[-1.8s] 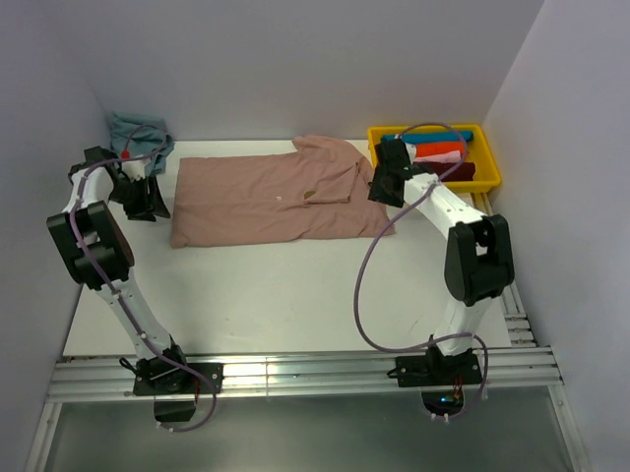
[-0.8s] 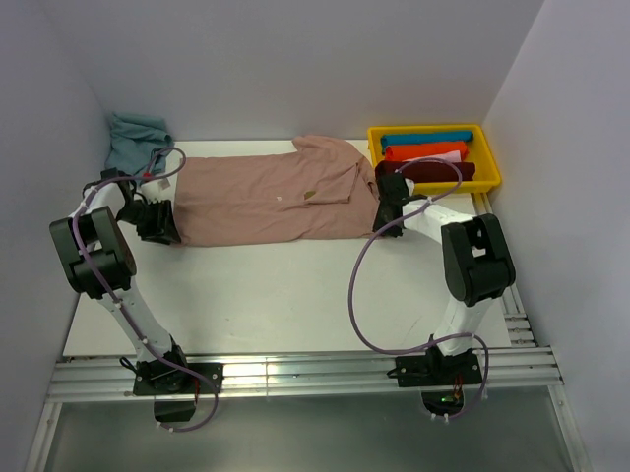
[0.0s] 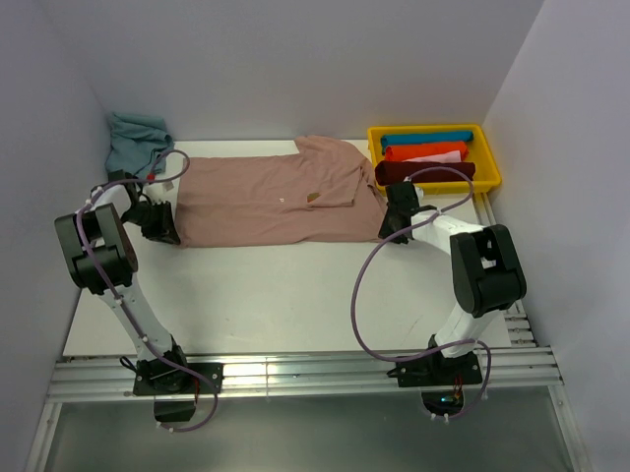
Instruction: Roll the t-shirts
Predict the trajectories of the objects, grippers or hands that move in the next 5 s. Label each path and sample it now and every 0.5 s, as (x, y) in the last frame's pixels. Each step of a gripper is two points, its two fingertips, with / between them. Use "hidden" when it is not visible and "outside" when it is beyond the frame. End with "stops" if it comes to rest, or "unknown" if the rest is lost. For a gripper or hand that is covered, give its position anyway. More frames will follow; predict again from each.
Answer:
dusty pink t-shirt: (283, 198) (280, 207) (277, 214) (276, 216) (276, 216) (278, 222) (284, 237) (286, 245) stops
robot's left gripper: (178, 242)/(180, 242) (172, 245)/(172, 245) (159, 269)/(159, 269) (160, 272)/(160, 272) (160, 272)/(160, 272) (160, 273)/(160, 273) (161, 284)/(161, 284) (157, 296)/(166, 296) (140, 277)/(154, 277) (138, 252)/(151, 252) (139, 251)/(152, 251)
robot's right gripper: (386, 238)/(386, 238) (392, 243)/(392, 243) (398, 269)/(398, 269) (383, 261)/(395, 267) (377, 248)/(390, 257) (390, 253)/(390, 253) (407, 278)/(407, 278) (405, 286)/(414, 294) (396, 270)/(403, 276) (352, 252)/(361, 257) (351, 253)/(351, 253)

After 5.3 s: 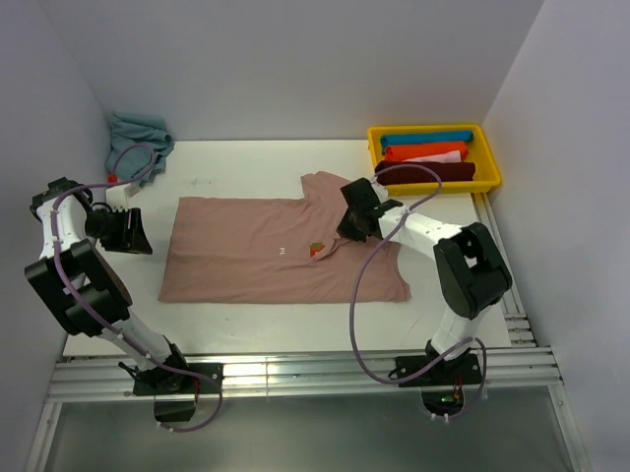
dusty pink t-shirt: (286, 246) (286, 246) (286, 246) (286, 246) (286, 246) (286, 246) (286, 245) (286, 246) (286, 249) (286, 255) (286, 262)
robot's left gripper: (140, 251)/(152, 251) (144, 251)/(156, 250) (152, 230)/(166, 230) (170, 205)/(186, 206) (174, 200)/(188, 201) (186, 201)/(188, 201) (188, 199)/(188, 199) (180, 188)/(180, 188) (175, 201)/(175, 201) (166, 214)/(166, 214) (170, 239)/(170, 239)
robot's right gripper: (342, 234)/(342, 234) (334, 228)/(336, 229) (326, 205)/(336, 209) (342, 189)/(355, 194) (346, 176)/(362, 182) (345, 182)/(361, 186) (351, 188)/(351, 188) (360, 184)/(360, 184) (364, 201)/(364, 201) (372, 220)/(372, 220) (375, 246)/(375, 246)

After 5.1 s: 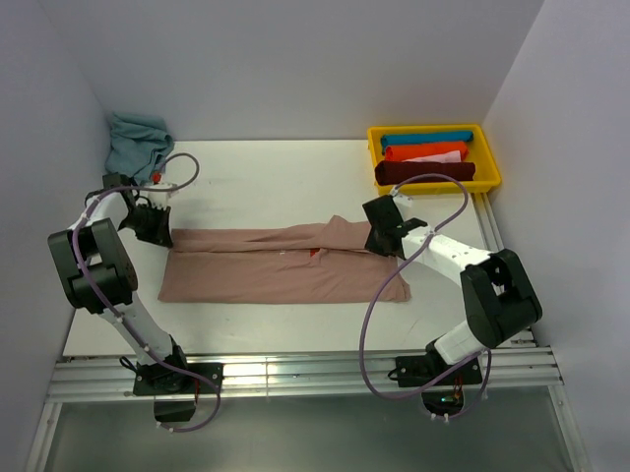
robot's left gripper: (172, 245)/(172, 245) (164, 248)/(174, 251) (155, 235)/(166, 238) (155, 230)/(166, 233) (157, 232)/(167, 234) (158, 231)/(168, 233) (162, 233)/(166, 233) (163, 239)/(172, 241) stops
robot's right gripper: (376, 247)/(376, 247) (370, 247)/(380, 250) (354, 213)/(368, 218) (335, 212)/(348, 215) (338, 218)/(339, 218) (339, 215)/(339, 215) (346, 245)/(346, 245) (341, 271)/(344, 272) (343, 251)/(359, 255) (357, 242)/(368, 245) (374, 267)/(377, 268)

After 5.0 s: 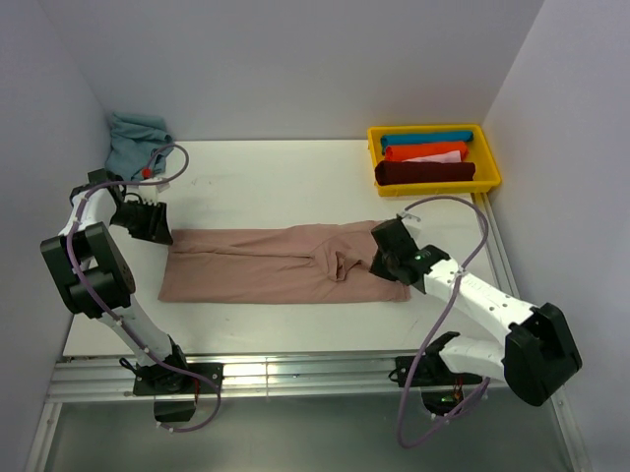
robot's left gripper: (165, 240)/(173, 242) (167, 240)/(175, 242) (167, 240)/(175, 242) (168, 240)/(175, 241) (169, 227)/(177, 227) (174, 230)/(182, 230) (179, 236)/(187, 236) (181, 240)/(189, 239) (181, 241)/(189, 240) (169, 233)/(179, 232) (167, 231)/(177, 230)
robot's right gripper: (374, 267)/(379, 269) (356, 239)/(376, 248) (351, 244)/(367, 249) (363, 262)/(365, 263) (367, 284)/(367, 284) (365, 273)/(379, 279) (380, 246)/(389, 250) (385, 241)/(385, 241) (390, 220)/(398, 224) (374, 242)/(389, 249) (378, 256)/(394, 264)

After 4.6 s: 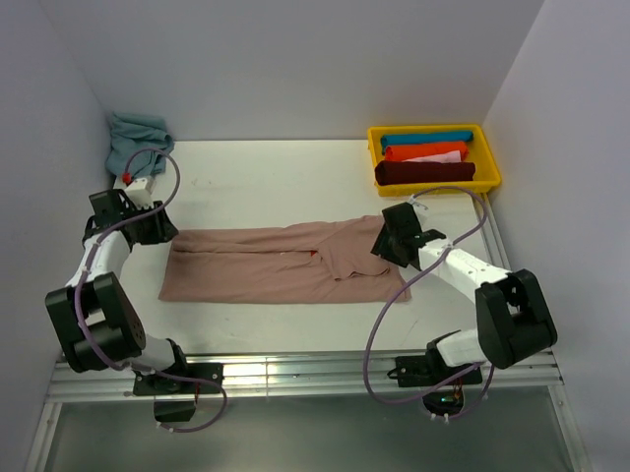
dusty pink t-shirt: (287, 263) (288, 263) (289, 264) (299, 266) (331, 266) (339, 266) stops
robot's left gripper: (167, 232)/(177, 231) (168, 233)/(178, 231) (171, 237)/(180, 235) (168, 229)/(178, 227) (172, 231)/(183, 229) (199, 227)/(209, 226) (213, 230)/(222, 229) (218, 231)/(227, 231) (221, 233)/(227, 232) (223, 232)/(224, 232) (215, 230)/(225, 229)
robot's right gripper: (377, 251)/(391, 257) (377, 256)/(395, 265) (382, 260)/(395, 266) (405, 266)/(405, 266) (446, 255)/(459, 262) (332, 250)/(342, 252) (225, 266)/(238, 266) (218, 284)/(226, 283) (222, 294)/(222, 294) (215, 306)/(215, 306) (220, 289)/(233, 287)

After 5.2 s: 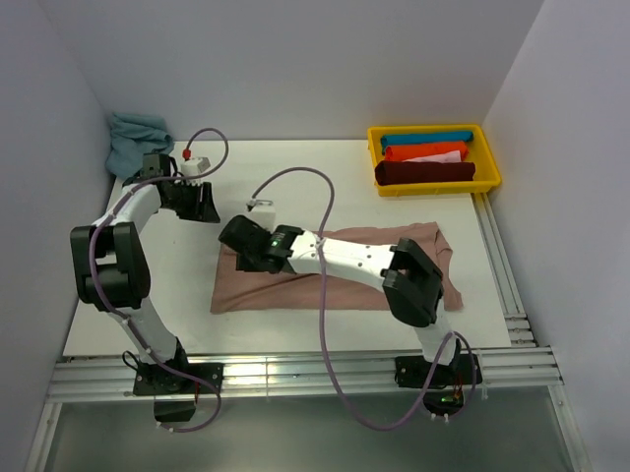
robot's left gripper: (208, 219)/(220, 220) (218, 242)/(230, 244) (225, 244)/(234, 247) (229, 247)/(229, 248) (227, 253)/(227, 253) (222, 254)/(226, 256) (232, 239)/(237, 241) (233, 248)/(236, 249) (231, 250)/(234, 252) (230, 255)/(232, 256) (229, 268)/(231, 269)
robot's right gripper: (243, 262)/(253, 262) (287, 254)/(296, 255) (292, 254)/(300, 256) (296, 256)/(303, 257) (302, 258)/(309, 259) (309, 251)/(317, 253) (311, 244)/(319, 246) (312, 245)/(319, 247) (311, 248)/(318, 250) (309, 256)/(316, 257) (304, 254)/(310, 255)

